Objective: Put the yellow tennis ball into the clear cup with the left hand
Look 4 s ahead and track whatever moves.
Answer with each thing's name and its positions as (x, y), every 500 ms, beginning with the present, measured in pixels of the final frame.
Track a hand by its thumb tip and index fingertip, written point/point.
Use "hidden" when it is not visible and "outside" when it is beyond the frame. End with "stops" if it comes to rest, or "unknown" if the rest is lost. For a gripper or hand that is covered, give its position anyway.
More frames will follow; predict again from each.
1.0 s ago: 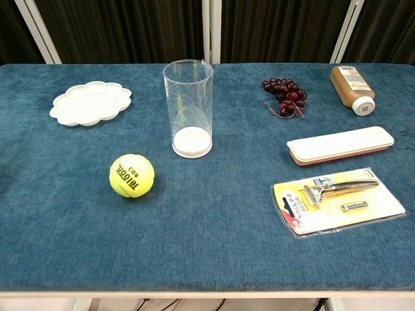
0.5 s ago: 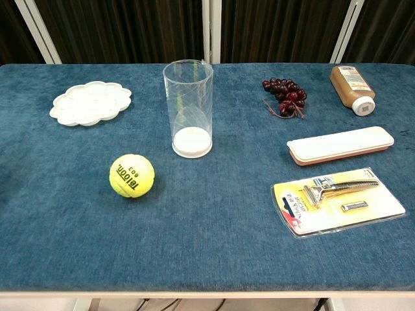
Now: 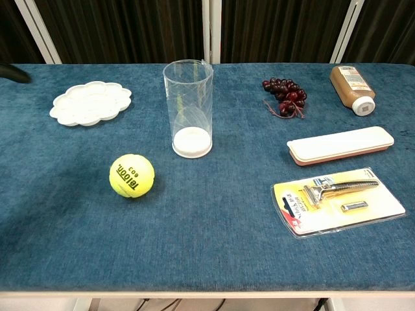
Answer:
yellow tennis ball: (132, 176) (132, 176) (132, 176) (130, 173) (97, 71) (146, 49) (177, 47) (189, 101) (192, 132)
left robot hand: (0, 149)/(30, 80) (102, 198)/(150, 124) (123, 208)/(161, 157) (134, 196)/(154, 161) (108, 97)/(121, 57) (158, 73)/(168, 36) (188, 70)/(197, 32) (191, 71)/(205, 17) (93, 74)/(92, 5)

